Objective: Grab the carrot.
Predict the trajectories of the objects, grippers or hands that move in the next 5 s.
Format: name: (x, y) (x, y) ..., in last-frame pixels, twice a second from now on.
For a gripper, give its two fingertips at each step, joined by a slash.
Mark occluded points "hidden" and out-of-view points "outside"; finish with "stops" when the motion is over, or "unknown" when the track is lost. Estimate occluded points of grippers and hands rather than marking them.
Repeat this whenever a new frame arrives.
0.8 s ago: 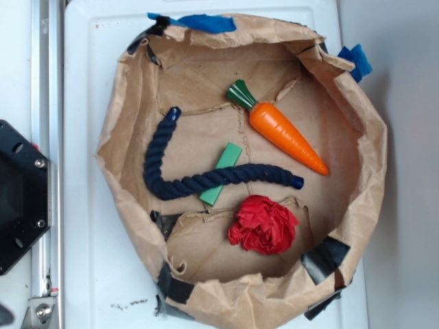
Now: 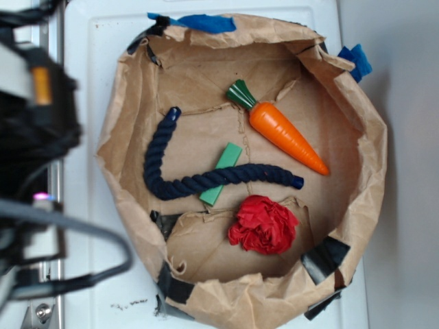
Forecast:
black robot gripper: outside outside outside (270, 121)/(315, 70) (254, 152)/(298, 103) (222, 186)/(264, 141) (233, 172)/(273, 127) (256, 148)/(295, 103) (272, 133)/(310, 88) (273, 135)/(306, 94) (273, 138)/(299, 106)

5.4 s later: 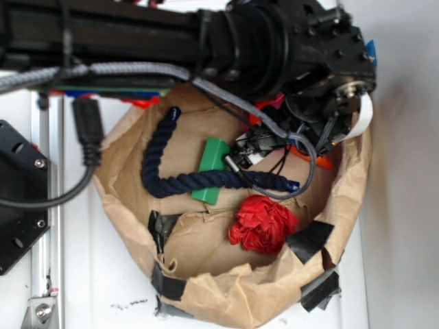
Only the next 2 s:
orange toy carrot: (281, 127) (281, 125) (270, 128) (252, 130) (238, 129)
black robot gripper: (272, 141)/(293, 114) (274, 139)/(292, 114) (263, 143)/(282, 116) (253, 145)/(267, 114) (250, 144)/(257, 109)

